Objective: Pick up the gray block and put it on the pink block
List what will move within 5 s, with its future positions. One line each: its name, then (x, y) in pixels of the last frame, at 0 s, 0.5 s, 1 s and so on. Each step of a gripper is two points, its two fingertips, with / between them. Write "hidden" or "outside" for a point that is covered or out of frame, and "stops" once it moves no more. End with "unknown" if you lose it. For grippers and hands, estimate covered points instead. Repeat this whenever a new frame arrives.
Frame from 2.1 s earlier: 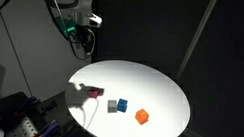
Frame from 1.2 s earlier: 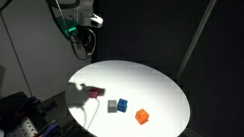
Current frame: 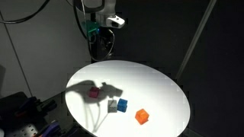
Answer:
gripper: (108, 58)/(103, 51) (114, 65)/(111, 58) (116, 71)/(114, 63) (116, 71)/(113, 64) (116, 75)/(114, 68) (118, 82)/(116, 73) (118, 90)/(115, 82) (117, 97)/(115, 88) (117, 102)/(114, 93) (116, 104)/(114, 95) (116, 105)/(114, 96)

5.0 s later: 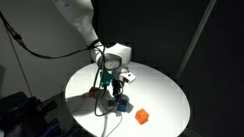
gray block: (112, 106) (112, 106) (112, 106) (112, 106) (112, 106) (112, 107) (112, 103) (112, 98) (110, 88) (106, 83) (102, 83)
gripper: (116, 105)/(114, 96) (116, 107)/(114, 97) (115, 109)/(112, 99) (115, 110)/(112, 100) (114, 111)/(111, 102) (113, 110)/(112, 105) (115, 108)/(113, 103) (115, 100)/(112, 95) (113, 89)/(109, 85) (109, 83)/(104, 81) (103, 82)/(97, 81)

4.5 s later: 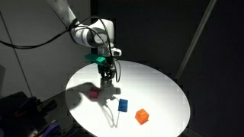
gray block: (106, 83) (102, 83) (98, 83) (98, 82) (97, 78) (94, 80) (93, 80) (93, 81) (92, 83) (92, 85) (92, 86)
gripper: (109, 83)/(104, 81) (103, 82)/(97, 80) (101, 82)/(95, 81) (101, 82)/(95, 81) (101, 79)/(95, 77) (98, 80)/(92, 79) (98, 80)/(91, 79) (97, 80)/(90, 80) (97, 82)/(90, 82) (97, 84)/(90, 84) (97, 85)/(90, 85)

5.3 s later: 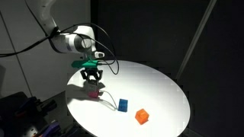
gripper: (97, 85)/(90, 85) (98, 86)/(91, 86) (98, 86)/(91, 85) (98, 86)/(91, 86) (98, 87)/(91, 87) (100, 85)/(88, 84) (96, 82)/(85, 80) (92, 79)/(81, 75) (88, 75)/(78, 69) (86, 70)/(75, 64) (85, 62)/(74, 57)

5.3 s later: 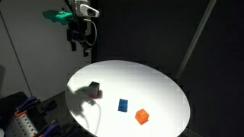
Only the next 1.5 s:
gripper: (85, 57)/(74, 52) (82, 50)/(70, 44) (75, 47)/(63, 41) (75, 47)/(62, 41)

